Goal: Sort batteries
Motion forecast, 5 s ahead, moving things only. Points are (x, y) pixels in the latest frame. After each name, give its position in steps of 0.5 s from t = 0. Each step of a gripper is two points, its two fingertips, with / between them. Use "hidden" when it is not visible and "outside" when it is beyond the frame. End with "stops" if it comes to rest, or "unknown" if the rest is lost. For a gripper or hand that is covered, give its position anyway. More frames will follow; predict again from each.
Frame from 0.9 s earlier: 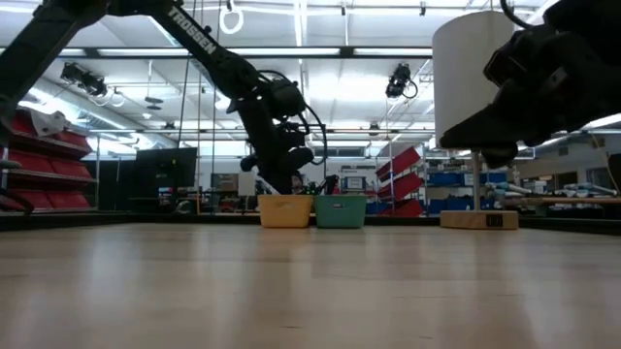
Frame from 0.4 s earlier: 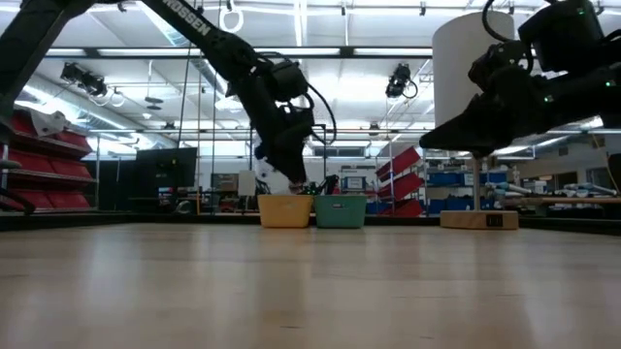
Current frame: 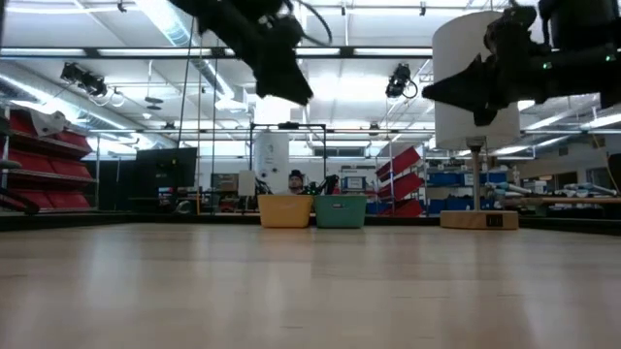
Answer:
robot's left gripper: (309, 110)/(313, 103) (243, 81)/(240, 69) (204, 83)/(197, 72) (193, 84)/(184, 71) (191, 100)/(183, 89) (175, 95)/(175, 95) (164, 93)/(164, 93) (165, 97)/(165, 97) (168, 109)/(166, 107) stops
robot's right gripper: (421, 97)/(422, 97) (439, 60)/(439, 60) (448, 60)/(448, 60) (462, 77)/(462, 77) (471, 87)/(471, 87) (474, 92)/(474, 92) (478, 96)/(478, 96) (482, 84)/(482, 84) (481, 89)/(481, 89) stops

